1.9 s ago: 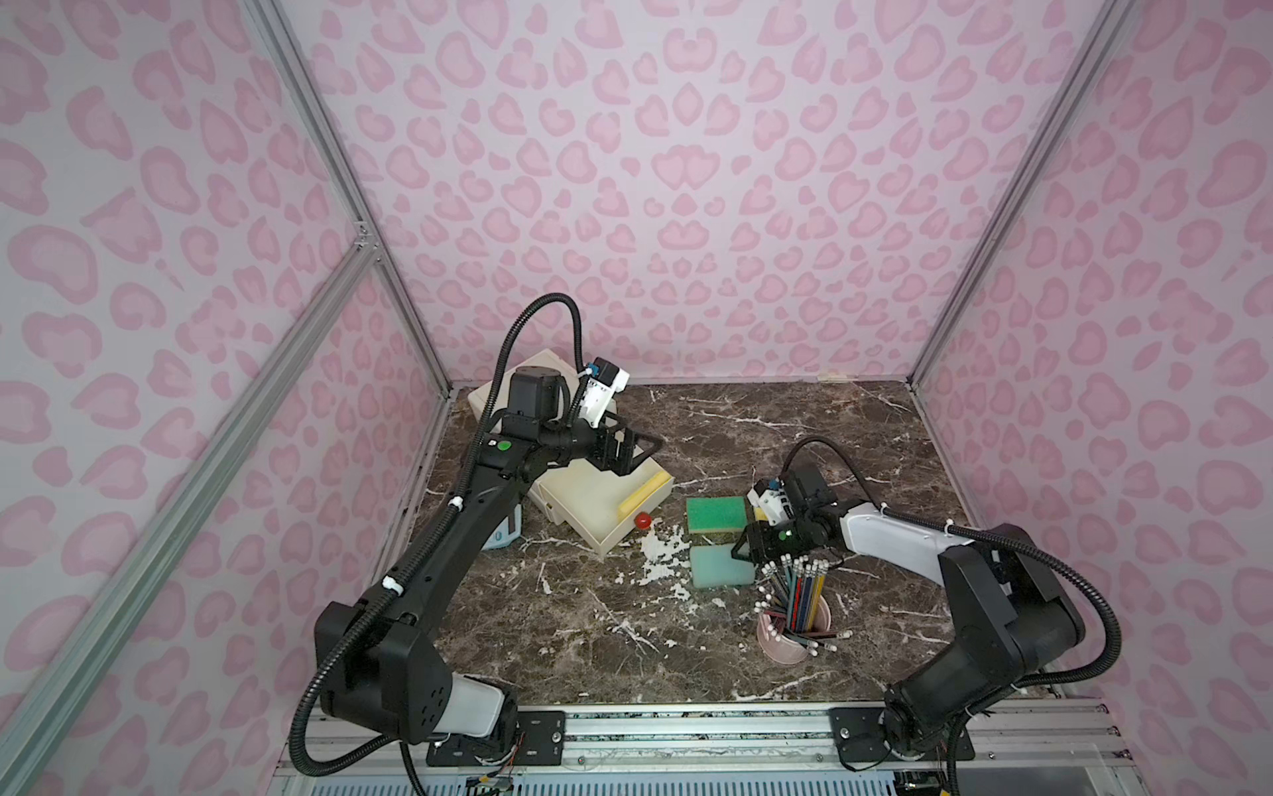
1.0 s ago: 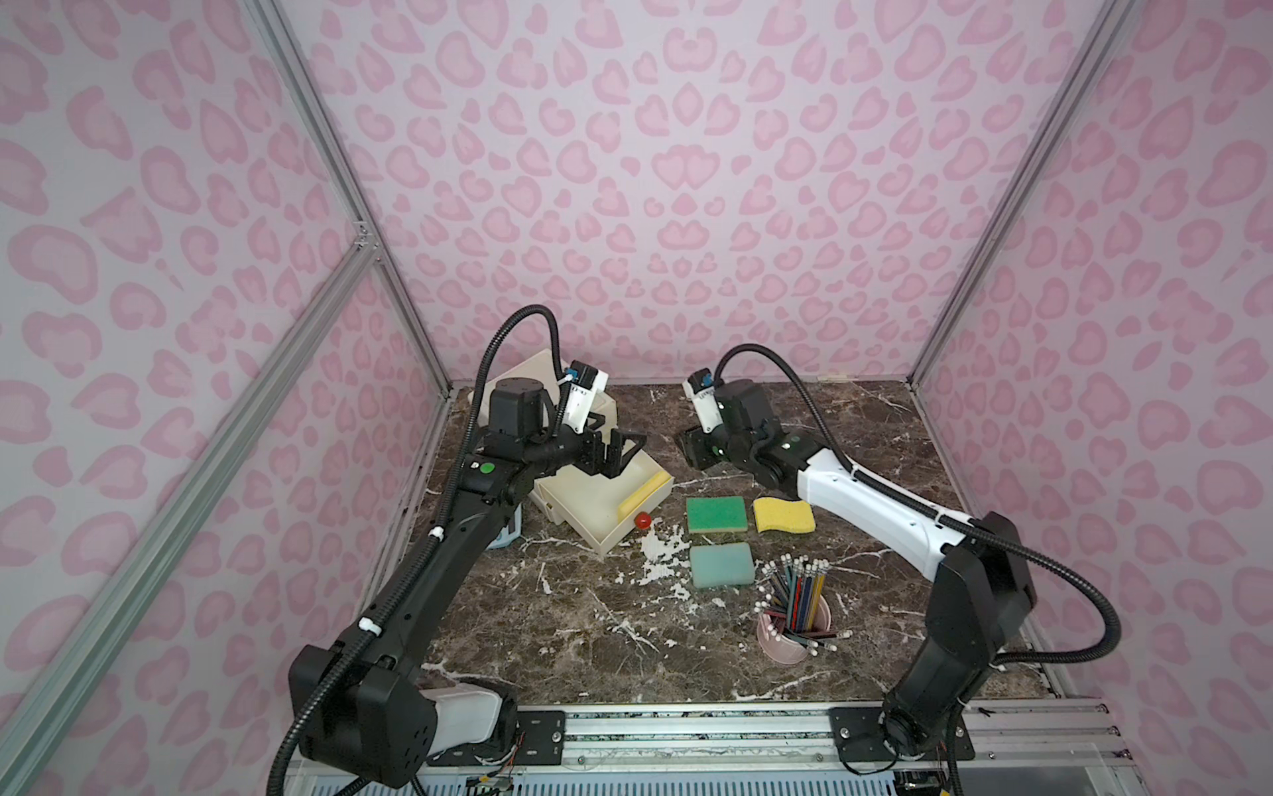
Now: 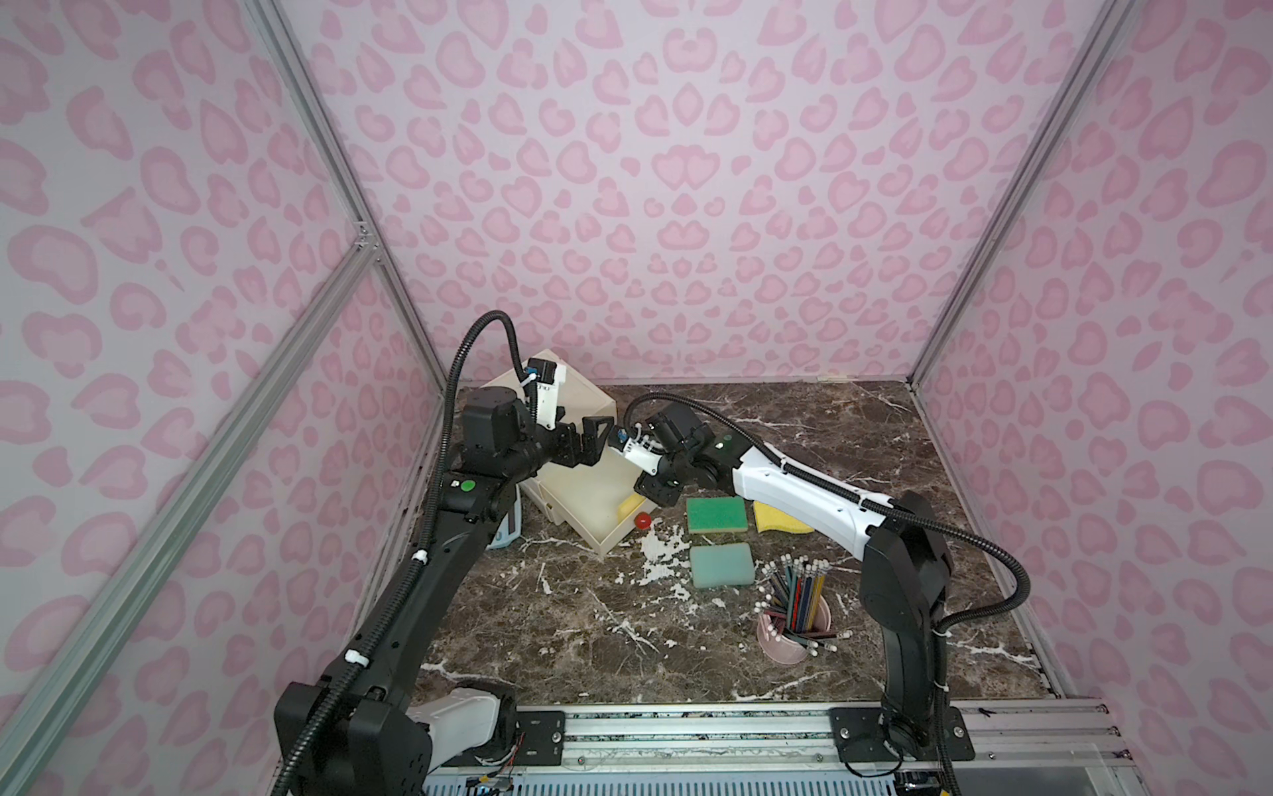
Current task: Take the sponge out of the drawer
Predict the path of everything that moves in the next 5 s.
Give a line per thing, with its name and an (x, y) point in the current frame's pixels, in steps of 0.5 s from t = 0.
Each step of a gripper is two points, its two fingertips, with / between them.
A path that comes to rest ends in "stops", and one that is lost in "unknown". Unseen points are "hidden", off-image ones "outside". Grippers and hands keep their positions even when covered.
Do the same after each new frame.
tan-yellow sponge: (644, 492) (631, 496) (627, 496) hidden hidden hidden hidden hidden hidden (784, 553) (785, 552)
robot's left gripper: (564, 409)/(611, 419) (554, 408)/(602, 417) (555, 406)/(603, 415) (501, 410)/(552, 402) (479, 417)/(529, 401) stops
robot's right gripper: (638, 490)/(651, 465) (619, 481)/(630, 458) (618, 464)/(636, 440) (601, 503)/(617, 483) (602, 517)/(618, 496) (612, 499)/(612, 498) (607, 452)/(608, 451) (728, 466)/(729, 466) (778, 544)/(778, 544) (759, 546)/(760, 546) (765, 548)/(768, 548)

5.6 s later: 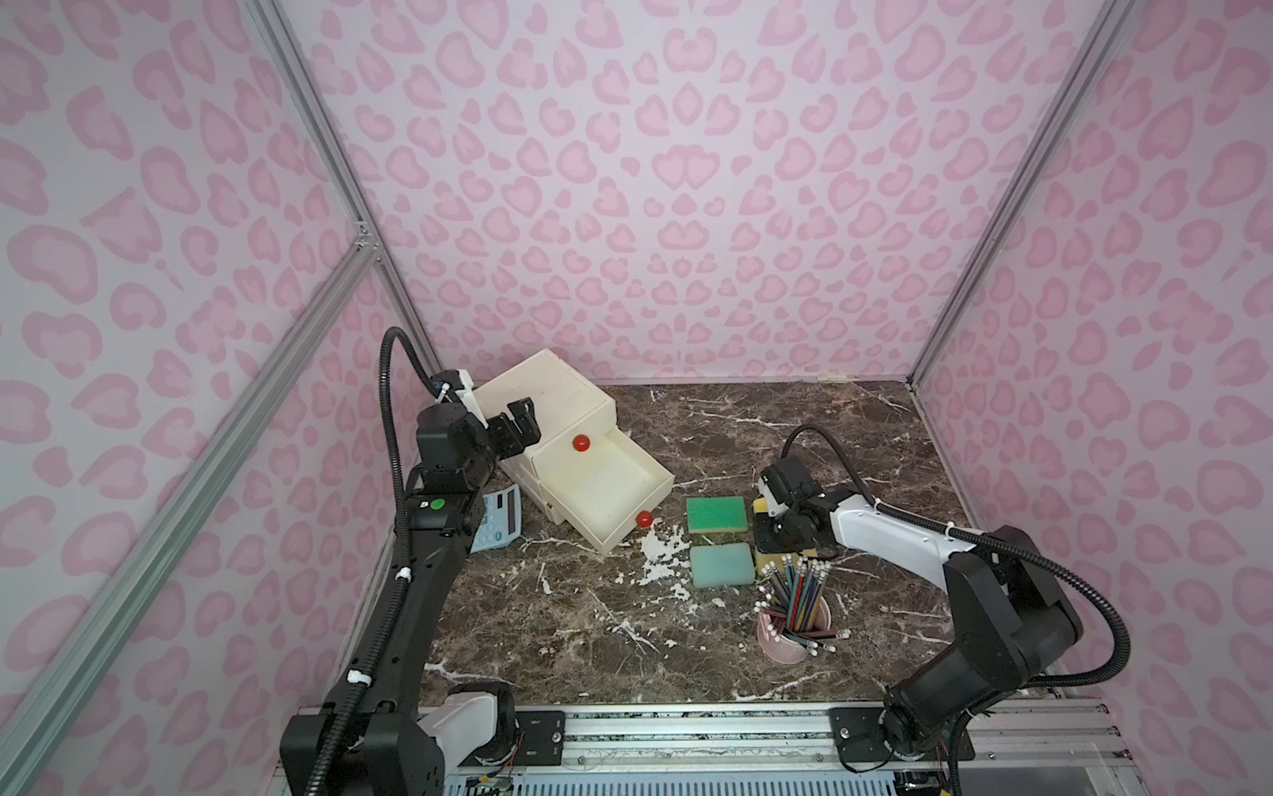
cream drawer with red knob: (605, 488) (605, 488) (605, 488) (605, 488) (605, 488) (605, 488) (605, 488) (605, 488) (605, 488) (605, 488) (571, 458)
robot's left gripper: (480, 418)/(529, 401) (480, 418)/(529, 401) (480, 418)/(529, 401) (480, 419)/(529, 401) (480, 419)/(529, 401) (480, 419)/(528, 401) (483, 417)/(531, 399) (490, 395)/(536, 378) (491, 374)/(531, 357) (496, 369)/(535, 354) (504, 365)/(543, 353)
robot's right gripper: (756, 542)/(769, 541) (762, 549)/(777, 548) (754, 542)/(777, 540) (754, 537)/(781, 534) (750, 537)/(783, 534) (753, 530)/(786, 527) (714, 453)/(745, 445) (684, 462)/(713, 445) (691, 482)/(725, 461) (670, 493)/(701, 470) (626, 468)/(660, 446)

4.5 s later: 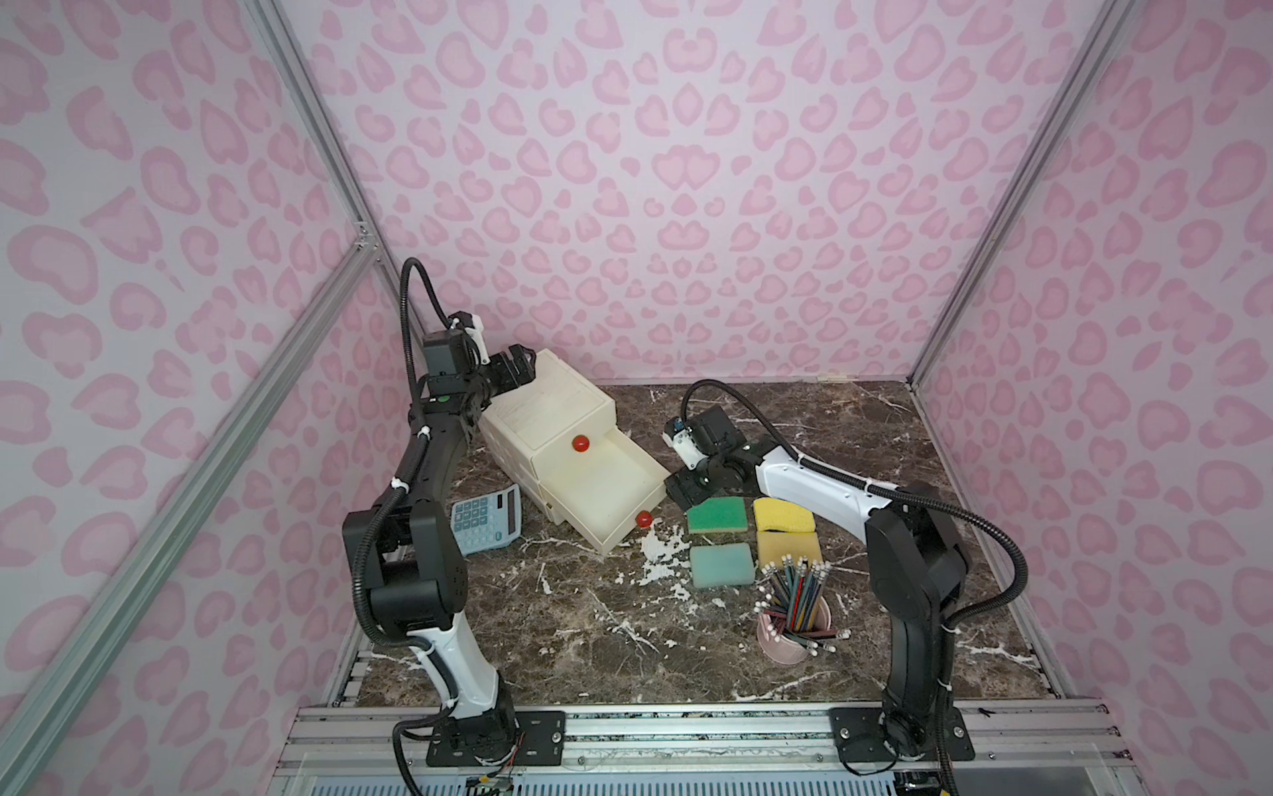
cream drawer with red knob: (605, 488) (571, 458) (555, 441) stops
robot's right gripper: (670, 493)/(701, 470) (627, 468)/(660, 446) (602, 454)/(639, 434) (595, 452)/(631, 431) (607, 479)/(638, 457) (593, 487)/(617, 473) (589, 487)/(611, 475) (585, 488)/(603, 478) stops

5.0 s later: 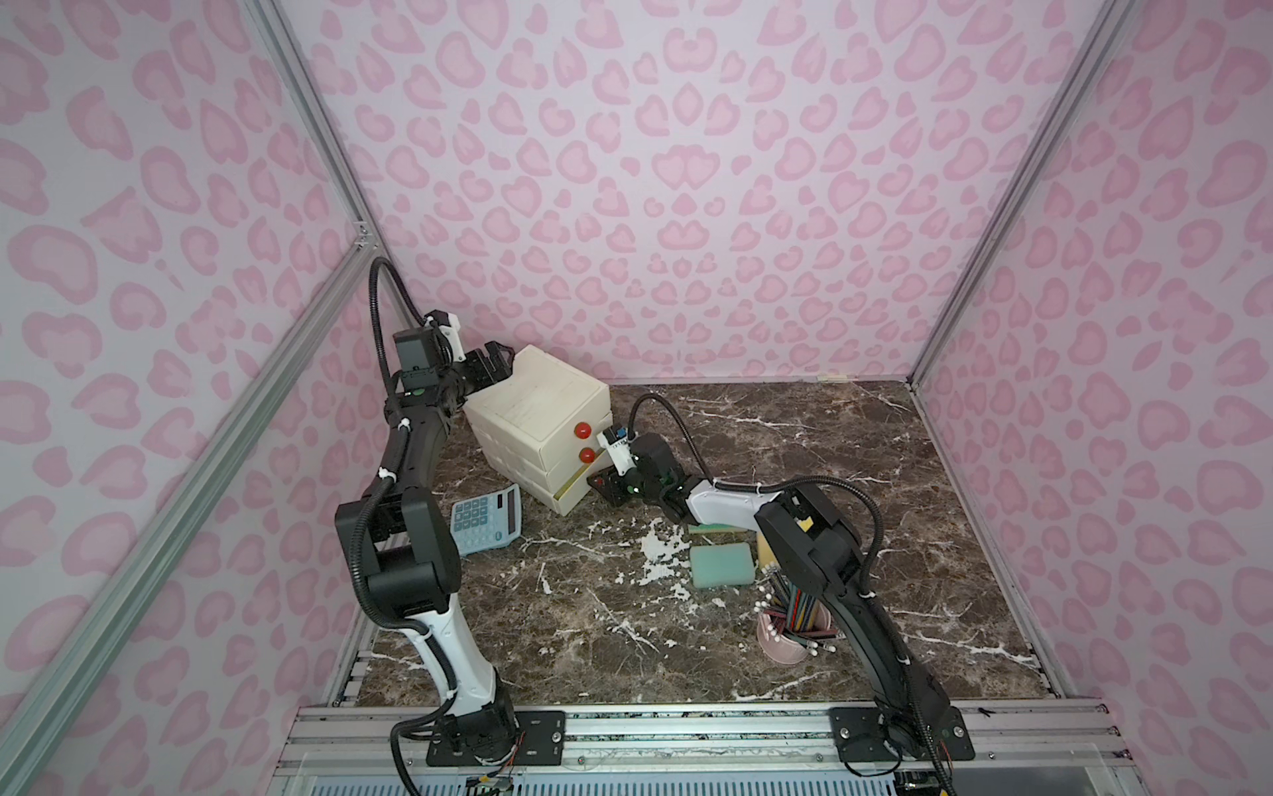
cream drawer with red knob: (553, 462) (570, 489) (583, 515) (590, 533) (593, 541) stops
light yellow sponge: (569, 476) (582, 502) (592, 530) (589, 550) (588, 561) (591, 565) (591, 565) (591, 565) (591, 565) (609, 557) (691, 524)
robot's right gripper: (588, 481)/(597, 475) (603, 512)/(612, 504) (624, 550)/(633, 540) (619, 571)/(628, 561) (620, 588)/(628, 577) (626, 587)/(643, 559) (608, 536)/(627, 516) (607, 559)/(624, 544) (610, 561)/(628, 547) (613, 545)/(615, 543) (624, 518)/(625, 517)

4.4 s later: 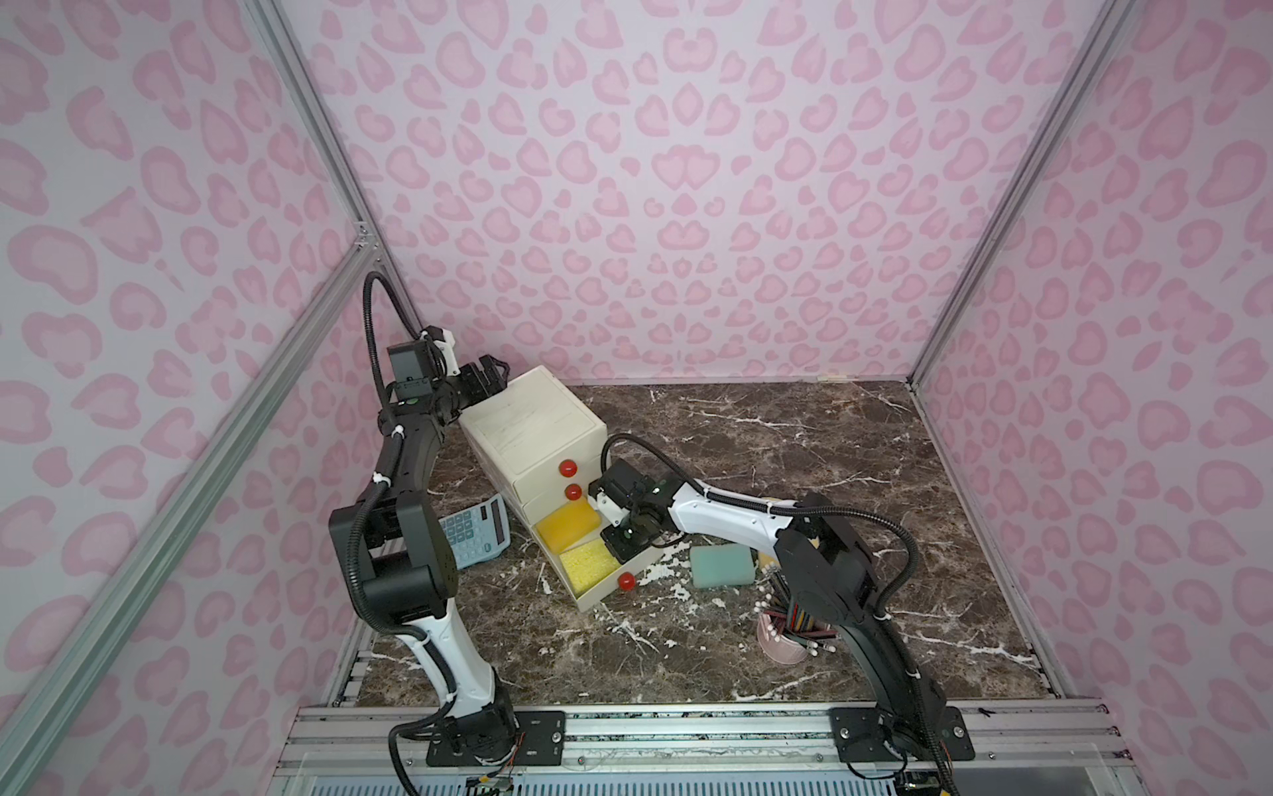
light yellow sponge: (593, 563) (674, 531) (756, 498) (837, 466) (847, 479) (857, 492) (854, 505) stops
robot's right gripper: (613, 551)/(617, 548) (618, 525)/(619, 524) (704, 466)/(704, 466) (856, 465)/(857, 464) (886, 487)/(887, 487) (877, 489)/(878, 489) (873, 503)/(874, 503) (868, 505)/(885, 502) (848, 448)/(877, 441) (673, 448)/(696, 438) (597, 492)/(617, 480)

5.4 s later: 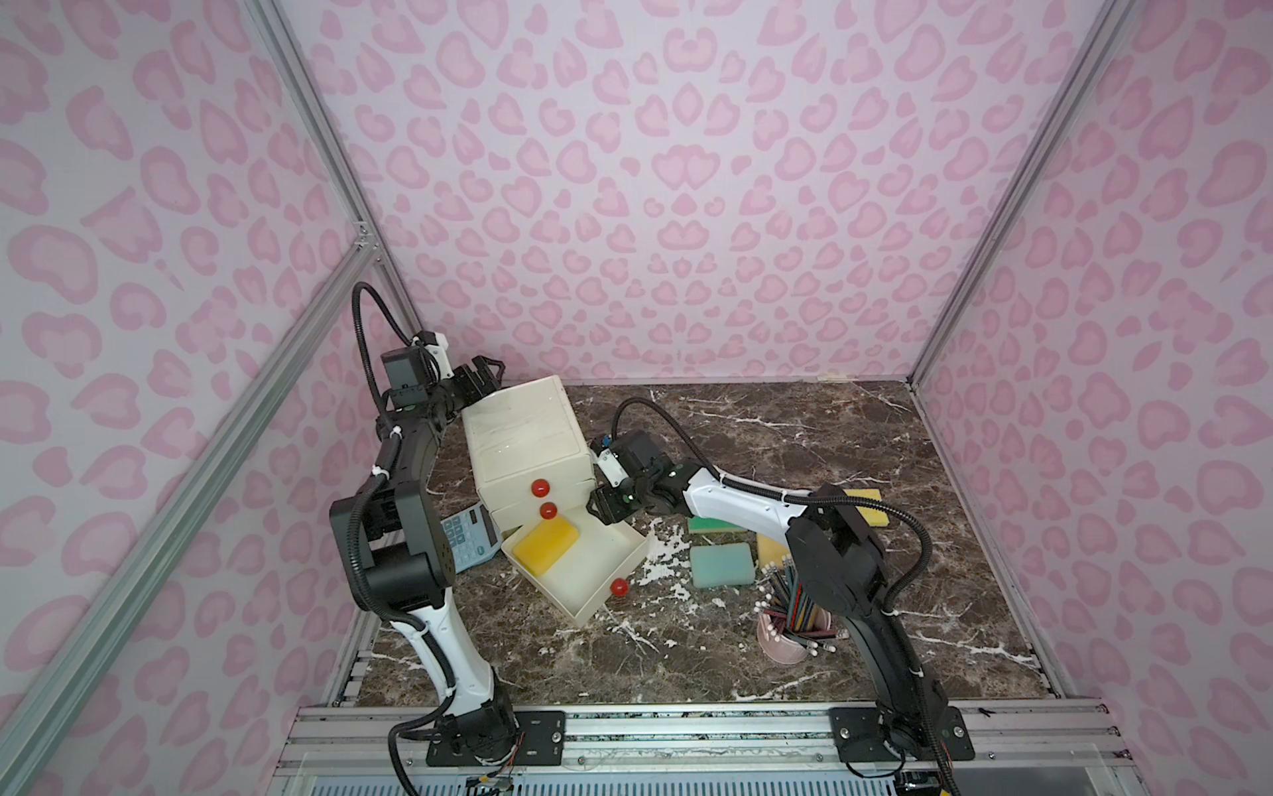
orange-yellow sponge: (545, 543) (535, 553) (540, 549) (548, 542) (552, 538) (551, 539) (551, 539) (561, 535) (609, 515) (716, 480) (835, 490)
robot's right gripper: (587, 510)/(609, 497) (590, 521)/(613, 506) (571, 563)/(591, 544) (568, 532)/(587, 517) (571, 517)/(591, 502) (579, 534)/(599, 520) (563, 529)/(583, 517) (571, 530)/(573, 529) (598, 507)/(599, 507) (739, 476)/(740, 476) (877, 498)/(878, 498)

